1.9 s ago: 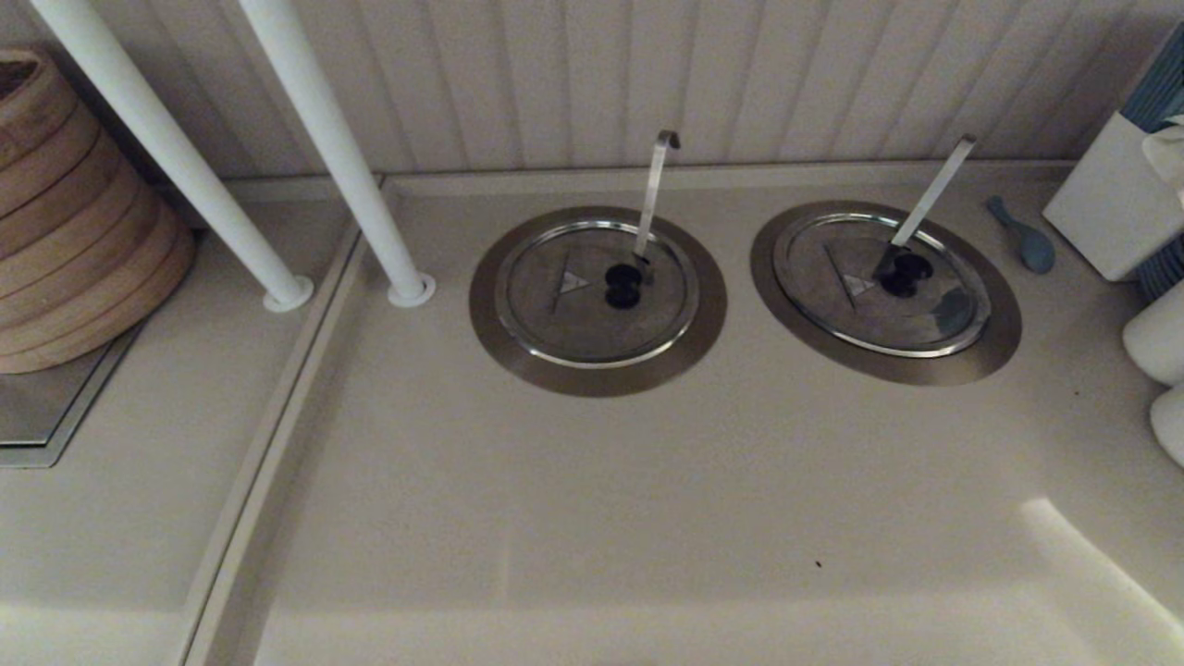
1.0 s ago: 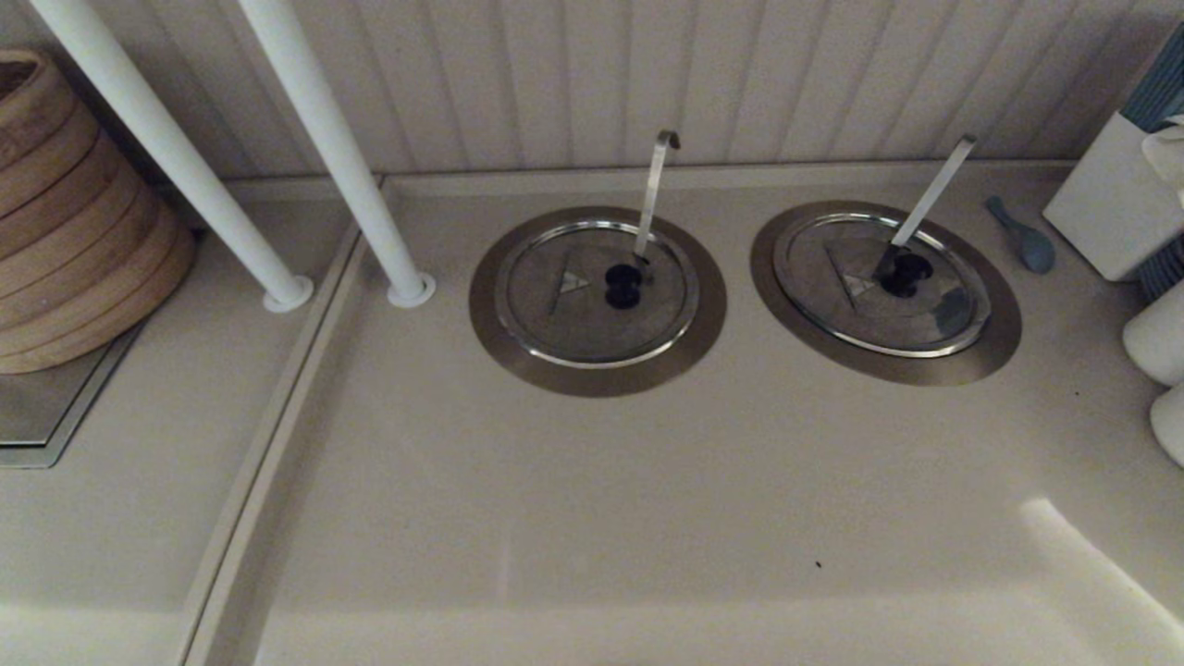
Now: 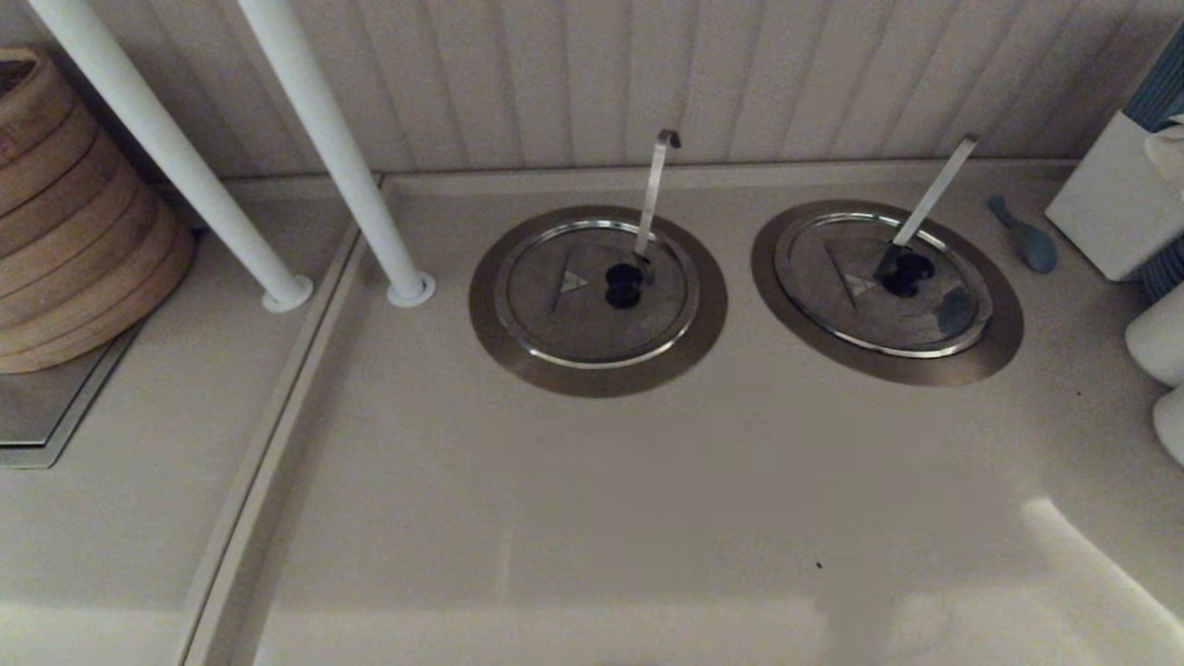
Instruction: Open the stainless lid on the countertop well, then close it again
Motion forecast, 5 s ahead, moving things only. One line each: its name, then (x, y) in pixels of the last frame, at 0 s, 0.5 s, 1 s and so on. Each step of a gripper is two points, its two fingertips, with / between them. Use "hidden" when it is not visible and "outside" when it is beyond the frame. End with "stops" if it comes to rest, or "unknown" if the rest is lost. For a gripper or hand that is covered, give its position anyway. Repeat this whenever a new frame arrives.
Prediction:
robot's right gripper: outside (1013, 273)/(1015, 273) (1017, 236)/(1019, 236) (988, 255)/(990, 256) (952, 271)/(997, 274) (930, 259)/(1003, 265) (910, 270)/(979, 276) (903, 254)/(969, 264) (895, 255)/(955, 269) (895, 250)/(953, 268) (888, 251)/(946, 268)

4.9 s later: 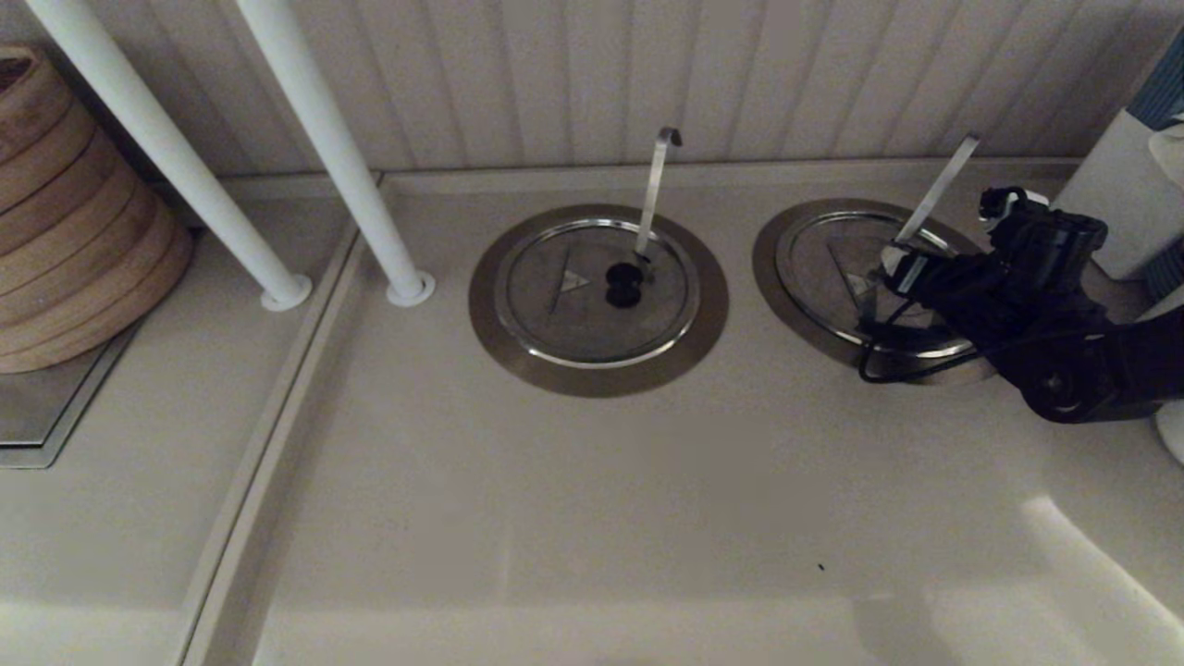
robot's right gripper: (889, 252)/(947, 269) (874, 244)/(931, 262) (871, 244)/(928, 262) (871, 241)/(928, 258) (871, 231)/(927, 250) (879, 231)/(937, 250) (876, 253)/(934, 270) (864, 250)/(921, 267) (865, 243)/(923, 261) (867, 249)/(924, 266) (879, 256)/(936, 273)

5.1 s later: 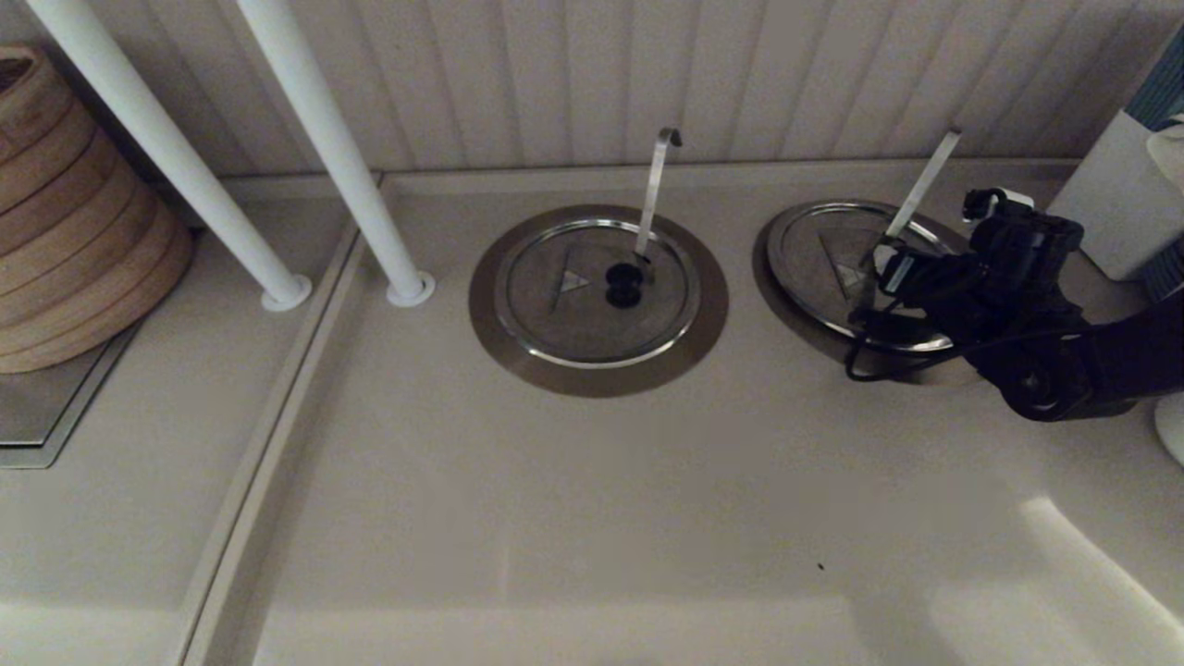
robot's right gripper: (880, 257)/(938, 274) (892, 266)/(951, 281) (897, 260)/(957, 275) (896, 238)/(958, 255) (889, 248)/(949, 264) stops

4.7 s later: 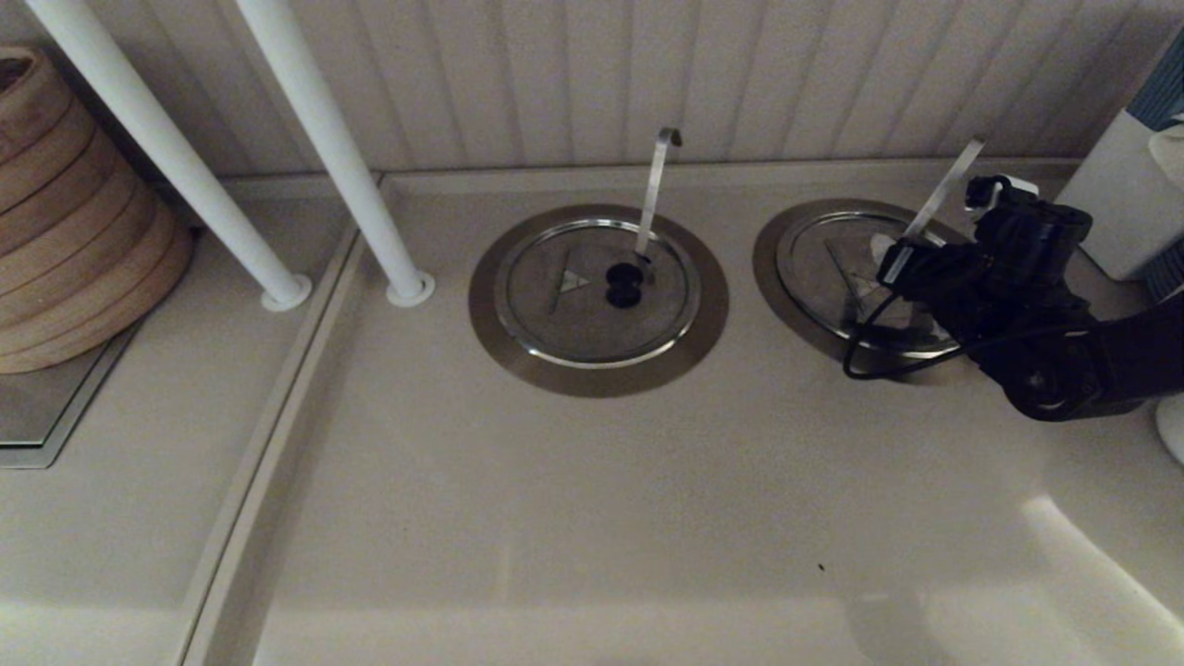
robot's right gripper: (881, 240)/(940, 257) (880, 251)/(939, 267) (871, 251)/(930, 268) (871, 246)/(930, 264) (874, 237)/(933, 255) (878, 227)/(938, 246) (865, 223)/(926, 241) (855, 220)/(916, 238) (846, 217)/(908, 235) (812, 236)/(875, 252) (800, 237)/(863, 252)

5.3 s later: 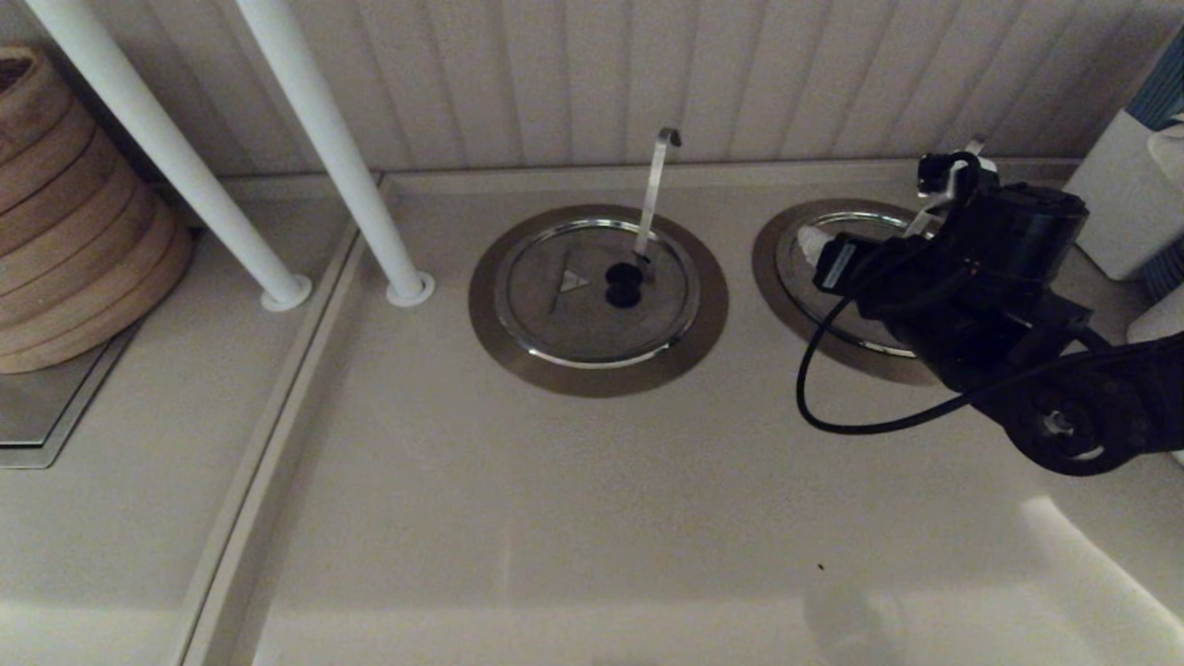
robot's right gripper: (808, 232)/(872, 248) (890, 226)/(953, 242) (886, 243)/(948, 259) (873, 251)/(933, 267) (866, 245)/(926, 262) (871, 232)/(932, 250) (870, 218)/(932, 237) (863, 212)/(926, 231) (856, 212)/(920, 231) (851, 211)/(915, 230) (846, 212)/(910, 231)

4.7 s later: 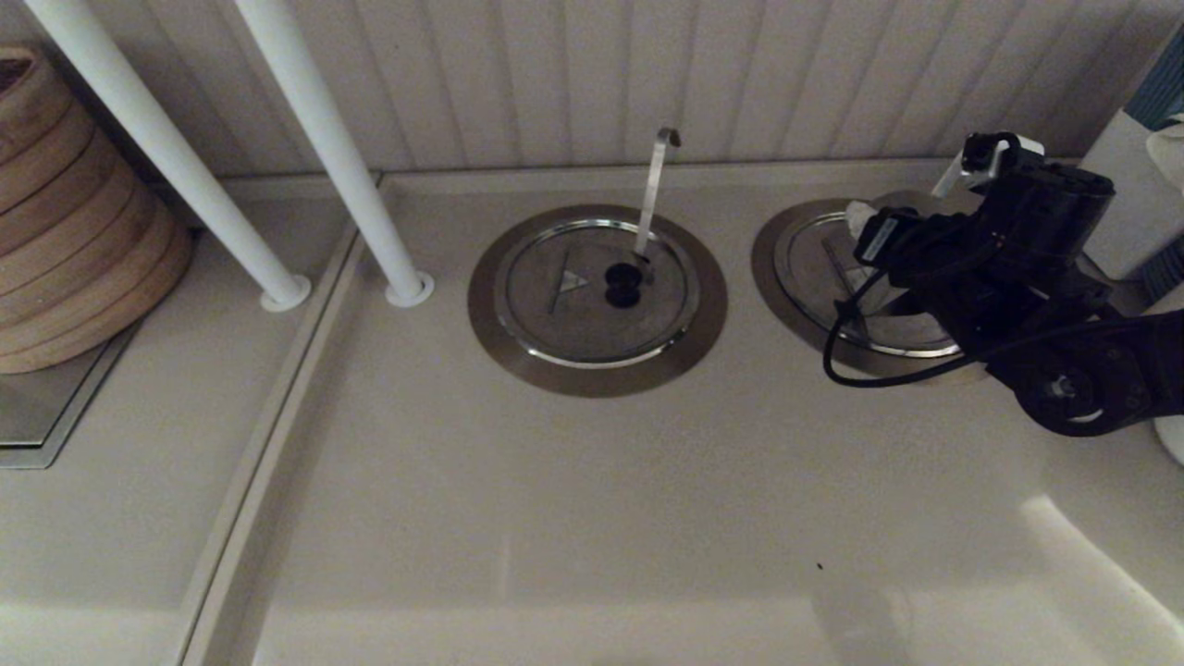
robot's right gripper: (850, 211)/(914, 230) (841, 214)/(906, 232) (833, 217)/(897, 235) (820, 222)/(885, 239) (794, 232)/(859, 248) (760, 249)/(826, 263) (729, 265)/(797, 276) (775, 205)/(848, 221) (972, 105)/(1064, 116) (1003, 134)/(1085, 148) (895, 207)/(960, 221)

